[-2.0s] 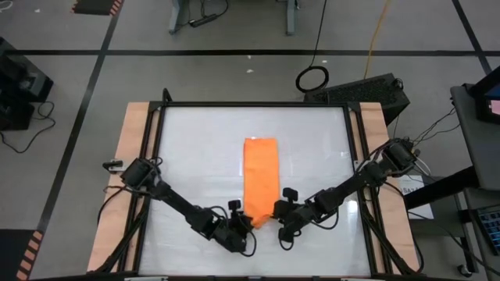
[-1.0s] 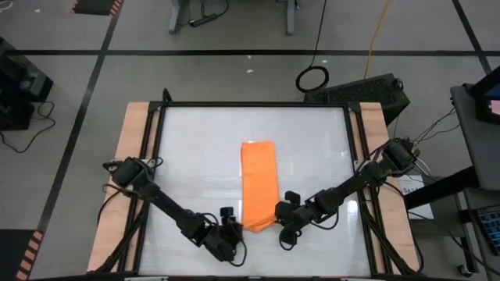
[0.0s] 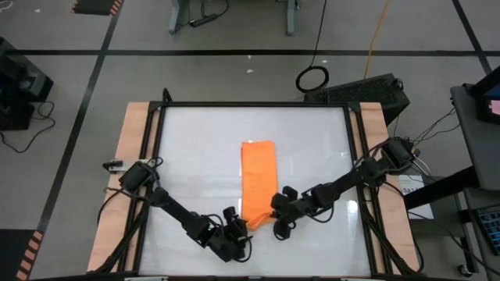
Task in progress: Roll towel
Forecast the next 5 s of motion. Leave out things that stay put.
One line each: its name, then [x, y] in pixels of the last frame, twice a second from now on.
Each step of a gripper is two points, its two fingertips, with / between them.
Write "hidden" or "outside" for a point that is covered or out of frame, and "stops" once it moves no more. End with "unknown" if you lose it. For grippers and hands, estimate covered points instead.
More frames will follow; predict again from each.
orange towel: [259, 184] [259, 184] [258, 190] [258, 197] stops
robot's left gripper: [250, 223]/[253, 236] [249, 221]/[252, 228] [248, 237]/[248, 237] [251, 243]/[251, 243] [252, 243]/[252, 243] [249, 244]/[249, 244] [248, 243]/[249, 243] [250, 240]/[250, 240] [250, 240]/[250, 241] [248, 245]/[248, 245] [246, 246]/[247, 248]
robot's right gripper: [271, 215]/[271, 215] [271, 217]/[271, 217] [278, 223]/[278, 223] [280, 235]/[280, 234] [285, 238]/[285, 238] [281, 234]/[281, 227] [292, 242]/[288, 235] [288, 249]/[283, 243] [282, 243]/[278, 237] [280, 235]/[277, 229] [278, 234]/[278, 233]

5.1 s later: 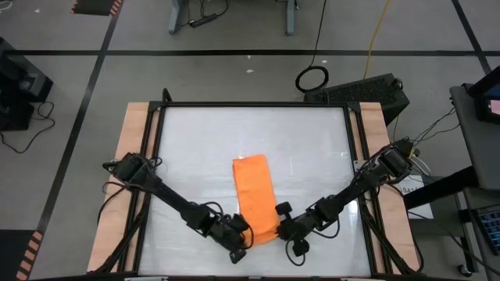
robot's left gripper: [245, 243]/[247, 247] [251, 250]/[248, 262] [252, 245]/[250, 256] [249, 236]/[247, 247] [249, 237]/[249, 237] [248, 251]/[248, 252] [251, 247]/[251, 247] [244, 248]/[244, 248] [246, 246]/[246, 246] stops
robot's right gripper: [279, 235]/[279, 235] [278, 237]/[278, 237] [277, 236]/[277, 236] [277, 236]/[277, 236] [278, 242]/[278, 242] [279, 243]/[279, 243] [285, 238]/[285, 238] [285, 233]/[286, 231] [290, 248]/[287, 243] [280, 249]/[277, 243] [277, 241]/[274, 236]

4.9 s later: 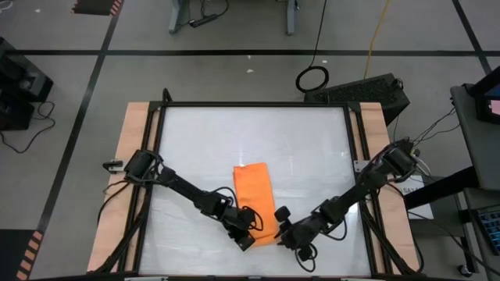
orange towel: [255, 205] [255, 205] [255, 205] [255, 205] [255, 204] [254, 201] [255, 205] [252, 211] [253, 212] [253, 213] [253, 216]
robot's left gripper: [248, 244]/[248, 244] [247, 243]/[248, 245] [235, 240]/[235, 248] [245, 247]/[244, 256] [245, 238]/[244, 246] [247, 235]/[246, 243] [244, 244]/[244, 245] [242, 251]/[242, 251] [250, 251]/[250, 252] [252, 253]/[252, 253] [251, 255]/[251, 256]
robot's right gripper: [277, 243]/[274, 238] [277, 241]/[274, 235] [277, 240]/[276, 235] [276, 238]/[274, 233] [276, 238]/[274, 232] [275, 236]/[274, 230] [281, 237]/[279, 231] [287, 239]/[283, 232] [285, 250]/[281, 242] [281, 244]/[279, 237] [280, 240]/[279, 238]

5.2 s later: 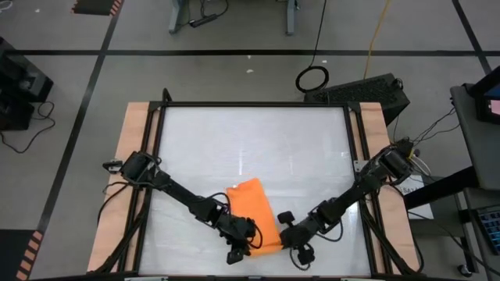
orange towel: [253, 219] [253, 221] [252, 216] [250, 208] [248, 199] [247, 185] [245, 178] [246, 178] [248, 180] [250, 185] [255, 192]
robot's left gripper: [249, 255]/[249, 256] [245, 261]/[245, 263] [241, 255]/[239, 267] [246, 246]/[245, 261] [243, 235]/[244, 248] [239, 220]/[241, 233] [235, 205]/[237, 217] [236, 204]/[237, 215] [236, 206]/[237, 215] [240, 215]/[240, 216] [245, 226]/[245, 227]
robot's right gripper: [283, 247]/[282, 246] [281, 243]/[281, 243] [282, 239]/[282, 239] [277, 232]/[277, 232] [271, 222]/[271, 222] [264, 209]/[265, 209] [263, 204]/[263, 204] [263, 207]/[264, 207] [264, 208]/[264, 208] [265, 210]/[265, 205] [277, 216]/[273, 207]

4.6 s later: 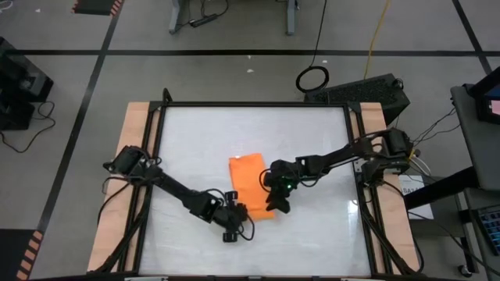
orange towel: [251, 187] [256, 194] [257, 193] [256, 193] [255, 194] [255, 195] [256, 195] [256, 193] [257, 193] [258, 198] [258, 200]
robot's left gripper: [242, 219]/[242, 220] [245, 226]/[245, 227] [246, 222]/[246, 222] [245, 221]/[245, 221] [244, 221]/[244, 222] [242, 220]/[240, 227] [244, 216]/[241, 225] [245, 214]/[243, 223] [244, 215]/[242, 223] [243, 226]/[243, 227] [247, 229]/[247, 229]
robot's right gripper: [266, 210]/[266, 203] [279, 222]/[274, 212] [279, 228]/[274, 218] [275, 226]/[271, 217] [272, 221]/[271, 217] [272, 223]/[272, 223] [272, 222]/[272, 222] [271, 219]/[271, 219] [271, 219]/[271, 219] [272, 222]/[271, 216] [285, 230]/[280, 221]

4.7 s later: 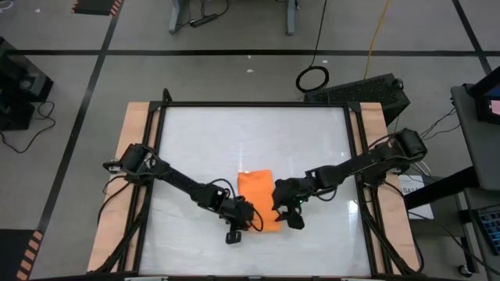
orange towel: [259, 201] [258, 200] [258, 198] [254, 198] [252, 198] [252, 197] [251, 193] [251, 192] [251, 191] [251, 192] [248, 195]
robot's left gripper: [246, 230]/[245, 230] [247, 227]/[247, 228] [247, 224]/[247, 224] [245, 225]/[245, 225] [246, 221]/[246, 227] [245, 205]/[243, 217] [245, 218]/[242, 230] [243, 212]/[239, 224] [240, 206]/[238, 217] [240, 213]/[240, 214] [239, 220]/[239, 221]
robot's right gripper: [275, 221]/[272, 211] [285, 230]/[280, 221] [278, 231]/[274, 223] [274, 226]/[272, 218] [271, 218]/[271, 217] [271, 217]/[271, 217] [269, 213]/[269, 213] [269, 213]/[269, 212] [268, 213]/[268, 212] [268, 213]/[268, 213] [268, 211]/[264, 201]

